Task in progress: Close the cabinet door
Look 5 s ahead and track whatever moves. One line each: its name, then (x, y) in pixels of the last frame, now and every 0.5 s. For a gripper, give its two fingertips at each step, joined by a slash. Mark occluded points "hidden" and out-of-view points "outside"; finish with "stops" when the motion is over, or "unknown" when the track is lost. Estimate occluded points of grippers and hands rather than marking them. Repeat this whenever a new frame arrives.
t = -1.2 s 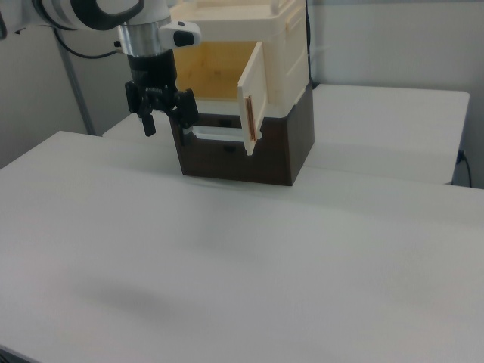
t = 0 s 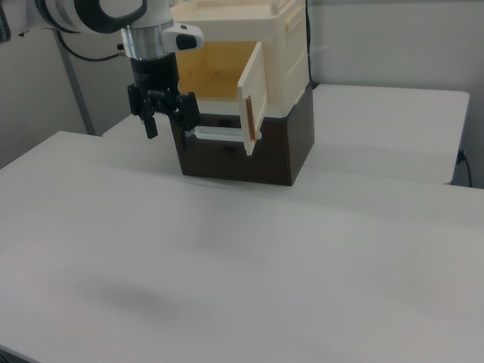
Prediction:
cream cabinet door with brown handle: (254, 95) (254, 95) (254, 95) (254, 95) (254, 95) (254, 95) (252, 95) (232, 94) (227, 86) (223, 78) (219, 72)
gripper: (188, 146)/(155, 138) (187, 147)/(155, 138) (170, 144)/(162, 142) (194, 119)/(193, 119) (230, 70)/(229, 69) (263, 73)/(262, 72) (269, 92)/(268, 91) (235, 84)/(234, 83) (199, 83)/(197, 81) (182, 86)/(180, 85) (181, 80)/(178, 79)

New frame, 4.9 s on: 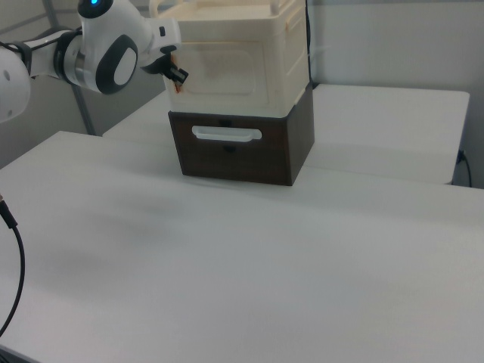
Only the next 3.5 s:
gripper: (181, 83)/(179, 81) (176, 75)/(172, 73) (182, 70)/(178, 69) (184, 69)/(180, 67) (188, 98)/(179, 95) (164, 140)/(153, 136) (159, 147)/(129, 141) (168, 150)/(135, 143)

